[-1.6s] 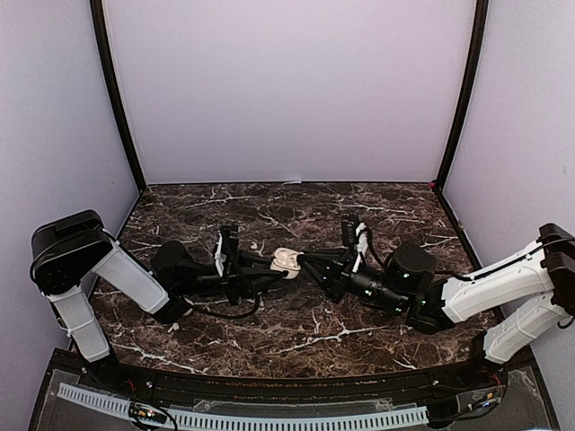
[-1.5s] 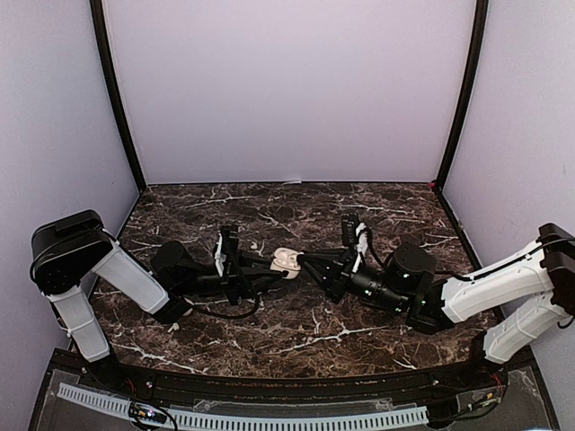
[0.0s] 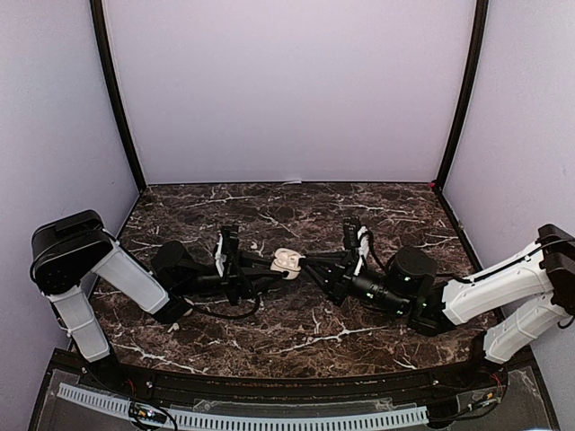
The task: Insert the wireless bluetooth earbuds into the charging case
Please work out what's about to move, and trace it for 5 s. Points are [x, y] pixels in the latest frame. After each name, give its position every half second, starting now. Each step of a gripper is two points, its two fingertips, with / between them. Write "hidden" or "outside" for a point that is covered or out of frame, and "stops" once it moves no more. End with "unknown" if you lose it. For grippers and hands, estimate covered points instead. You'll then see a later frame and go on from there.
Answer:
cream earbud charging case: [286, 263] [286, 263] [286, 263] [286, 264] [286, 266] [287, 270] [287, 278] [287, 285] stops
cream wireless earbud: [298, 260] [298, 260] [298, 260] [299, 261] [299, 265] [299, 272] [299, 281] [299, 289] stops
left gripper: [288, 274]/[282, 263] [288, 274]/[282, 263] [288, 274]/[282, 263] [288, 275]/[282, 264] [287, 277]/[282, 266] [287, 281]/[283, 270] [286, 289]/[283, 278] [286, 296]/[283, 285] stops
right gripper: [299, 262]/[303, 257] [299, 262]/[303, 257] [299, 262]/[303, 257] [300, 264]/[303, 259] [300, 269]/[307, 261] [307, 273]/[314, 262] [311, 276]/[317, 263] [305, 281]/[316, 265] [304, 286]/[314, 269] [303, 291]/[311, 273] [302, 295]/[308, 277]

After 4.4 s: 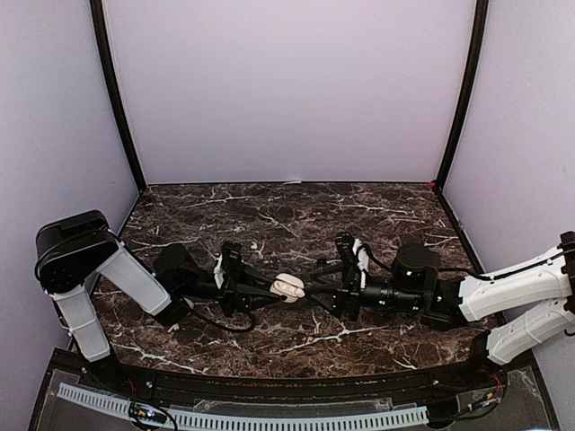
cream earbud charging case: [287, 287] [287, 285] [287, 285] [287, 287] [289, 293] [290, 298] [293, 302] [293, 301] [292, 304] [290, 309] [288, 311]
cream wireless earbud: [296, 293] [295, 289] [295, 289] [295, 292] [297, 298] [298, 304] [300, 309] [300, 308] [298, 312] [296, 316] [294, 318]
left gripper: [286, 298]/[283, 287] [287, 295]/[283, 285] [287, 295]/[283, 285] [287, 297]/[283, 287] [289, 303]/[285, 292] [290, 308]/[286, 297] [291, 312]/[288, 302] [291, 312]/[288, 301] [289, 315]/[287, 304] [287, 320]/[287, 308] [284, 322]/[285, 310]
right gripper: [304, 290]/[312, 272] [302, 295]/[308, 277] [301, 295]/[308, 277] [303, 286]/[312, 266] [300, 283]/[307, 262] [293, 290]/[301, 270] [294, 289]/[303, 270] [306, 290]/[313, 266] [329, 304]/[332, 273] [317, 335]/[315, 317] [310, 336]/[302, 322]

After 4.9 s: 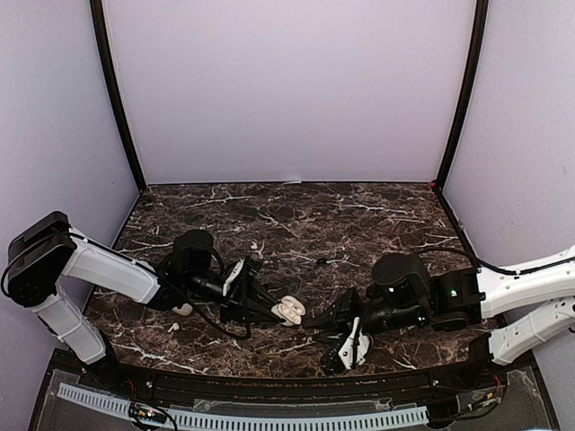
right gripper: [312, 338]/[303, 323] [304, 331]/[297, 318] [298, 327]/[292, 317] [297, 328]/[292, 319] [298, 329]/[293, 320] [297, 327]/[292, 319] [295, 326]/[289, 317] [293, 324]/[287, 316] [292, 324]/[287, 316] [293, 323]/[288, 315] [296, 322]/[291, 312]

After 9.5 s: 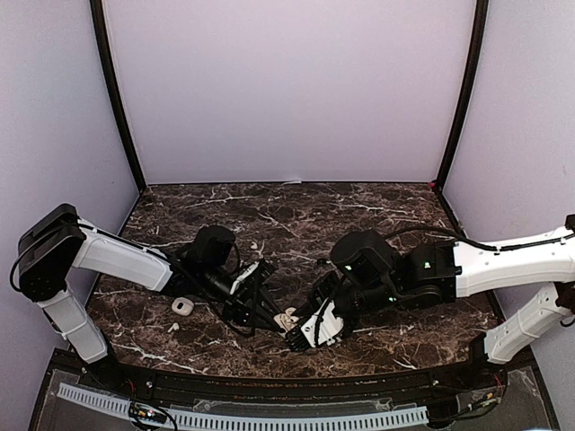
right gripper: [295, 324]/[291, 314] [295, 324]/[291, 314] [295, 324]/[290, 313] [295, 323]/[290, 312] [296, 322]/[291, 312] [295, 323]/[290, 312] [292, 323]/[288, 312] [295, 323]/[288, 312] [294, 323]/[287, 312] [301, 325]/[281, 308] [309, 324]/[277, 302]

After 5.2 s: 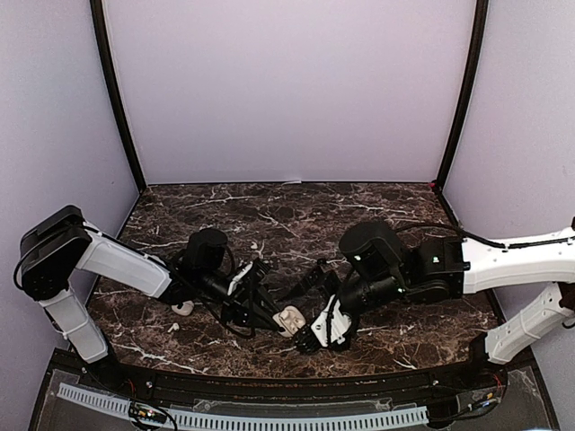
cream earbud charging case: [289, 321] [291, 306] [292, 290] [293, 281] [292, 281] [292, 281] [292, 283] [290, 292] [289, 297] stops
cream wireless earbud: [292, 327] [294, 312] [296, 297] [297, 287] [296, 287] [296, 288] [297, 290] [294, 298] [293, 303] stops
left gripper: [285, 330]/[286, 319] [289, 315]/[287, 304] [292, 300]/[288, 289] [295, 291]/[289, 280] [294, 291]/[288, 280] [294, 292]/[289, 281] [294, 294]/[289, 283] [289, 303]/[286, 291] [287, 308]/[286, 296] stops
right gripper: [313, 321]/[278, 299] [304, 305]/[279, 288] [295, 289]/[280, 277] [290, 279]/[282, 271] [291, 283]/[286, 276] [297, 288]/[294, 283] [303, 289]/[300, 283] [305, 300]/[308, 283] [310, 311]/[304, 291] [303, 311]/[295, 298] [295, 304]/[288, 293]

